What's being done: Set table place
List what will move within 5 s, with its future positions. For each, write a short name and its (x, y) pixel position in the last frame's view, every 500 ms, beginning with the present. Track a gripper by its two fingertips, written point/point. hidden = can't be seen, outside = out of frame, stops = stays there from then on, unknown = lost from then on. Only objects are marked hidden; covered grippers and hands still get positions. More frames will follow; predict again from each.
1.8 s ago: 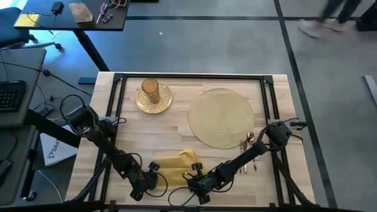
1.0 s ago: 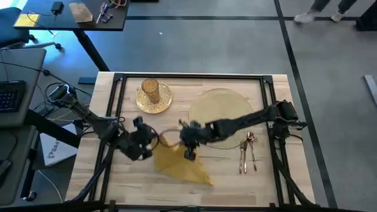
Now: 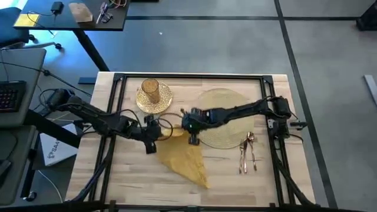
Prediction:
yellow cloth napkin: (182, 154) (183, 157) (184, 157) (184, 157) (184, 156) (184, 156) (185, 158) (185, 159) (186, 161) stops
left gripper: (160, 135)/(160, 138) (160, 142)/(160, 146) (161, 140)/(160, 148) (161, 138)/(160, 144) (161, 135)/(160, 141) (161, 134)/(160, 139) (160, 137)/(159, 141) (160, 141)/(159, 143) (161, 145)/(160, 148) (163, 153)/(162, 156) (164, 152)/(163, 154)
right gripper: (185, 128)/(185, 130) (190, 141)/(190, 143) (190, 142)/(190, 145) (190, 138)/(190, 142) (189, 134)/(189, 139) (189, 132)/(189, 136) (189, 135)/(189, 138) (189, 139)/(189, 141) (190, 144)/(190, 147) (193, 153)/(193, 155) (193, 151)/(193, 153)

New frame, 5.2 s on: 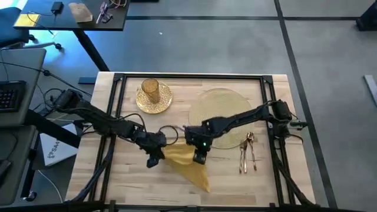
right gripper: (193, 148)/(193, 151) (194, 147)/(194, 151) (194, 146)/(195, 152) (195, 145)/(196, 152) (193, 147)/(194, 153) (192, 147)/(193, 152) (194, 141)/(194, 144) (195, 138)/(195, 140) (197, 132)/(197, 135) (199, 143)/(199, 146) (197, 152)/(197, 154)

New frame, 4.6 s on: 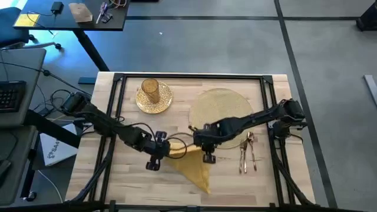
yellow cloth napkin: (189, 164) (189, 164) (190, 164) (190, 163) (191, 156) (192, 150) (193, 153) (195, 152) (195, 152) (194, 154) (188, 163)
left gripper: (166, 153)/(166, 155) (166, 153)/(166, 155) (166, 153)/(166, 155) (166, 153)/(166, 155) (167, 145)/(167, 147) (169, 138)/(170, 140) (173, 145)/(173, 148) (174, 148)/(174, 150) (174, 149)/(173, 151) (173, 148)/(173, 150) (171, 144)/(171, 147)
right gripper: (199, 145)/(199, 148) (197, 153)/(197, 156) (194, 161)/(195, 163) (193, 166)/(193, 168) (190, 145)/(190, 148) (188, 129)/(188, 131) (189, 141)/(189, 143) (190, 140)/(190, 144) (194, 144)/(194, 149) (193, 161)/(192, 164) (190, 177)/(189, 179)

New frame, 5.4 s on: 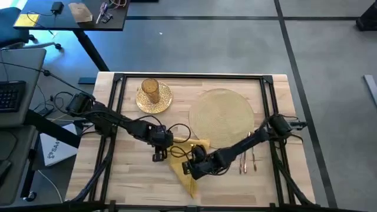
yellow cloth napkin: (188, 163) (187, 163) (185, 165) (182, 166) (179, 168) (176, 169) (175, 169) (175, 168) stops
left gripper: (170, 145)/(170, 147) (167, 147)/(167, 150) (168, 146)/(167, 149) (166, 143)/(166, 145) (165, 139)/(164, 141) (161, 144)/(159, 148) (160, 146)/(158, 151) (162, 146)/(160, 150) (163, 147)/(162, 149) (162, 145)/(161, 147) (160, 143)/(159, 146)
right gripper: (186, 162)/(185, 165) (184, 159)/(183, 162) (181, 161)/(180, 164) (173, 170)/(172, 172) (164, 178)/(164, 181) (179, 167)/(178, 172) (185, 162)/(183, 166) (185, 161)/(183, 165) (185, 160)/(184, 163) stops

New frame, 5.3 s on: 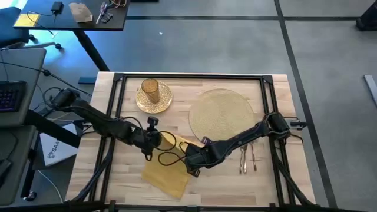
yellow cloth napkin: (173, 165) (170, 166) (168, 166) (168, 166) (168, 166) (167, 167) (167, 169) (166, 171) stops
left gripper: (159, 143)/(158, 145) (155, 144)/(154, 147) (155, 144)/(154, 147) (155, 144)/(154, 147) (155, 144)/(154, 146) (153, 143)/(152, 146) (149, 153)/(149, 155) (147, 159)/(145, 163) (144, 170)/(141, 175) (140, 183)/(137, 189) (141, 187)/(139, 191)
right gripper: (186, 158)/(185, 161) (182, 161)/(180, 164) (175, 157)/(173, 160) (176, 154)/(174, 157) (178, 156)/(177, 159) (177, 155)/(176, 159) (177, 164)/(176, 167) (178, 168)/(176, 171) (177, 175)/(176, 180) (175, 186)/(175, 191) (174, 187)/(174, 190)

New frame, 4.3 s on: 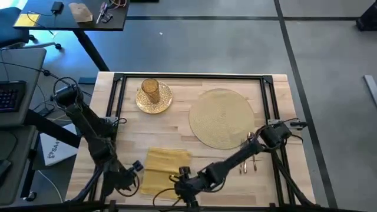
yellow cloth napkin: (167, 173) (167, 173) (167, 173) (166, 164) (170, 158) (174, 156) (175, 155) (178, 153) (182, 151) (179, 151) (149, 162)
left gripper: (140, 182)/(137, 188) (140, 185)/(138, 191) (141, 189)/(139, 193) (141, 166)/(141, 171) (141, 159)/(141, 164) (144, 156)/(144, 161) (158, 153)/(158, 158) (165, 150)/(165, 154) (177, 148)/(176, 151) (184, 148)/(182, 150) (154, 160)/(152, 162)
right gripper: (176, 185)/(176, 191) (174, 186)/(175, 191) (173, 187)/(173, 190) (166, 162)/(166, 164) (167, 151)/(167, 154) (170, 148)/(170, 150) (172, 147)/(171, 151) (178, 143)/(177, 148) (204, 136)/(201, 142) (236, 131)/(233, 138) (238, 133)/(236, 139)

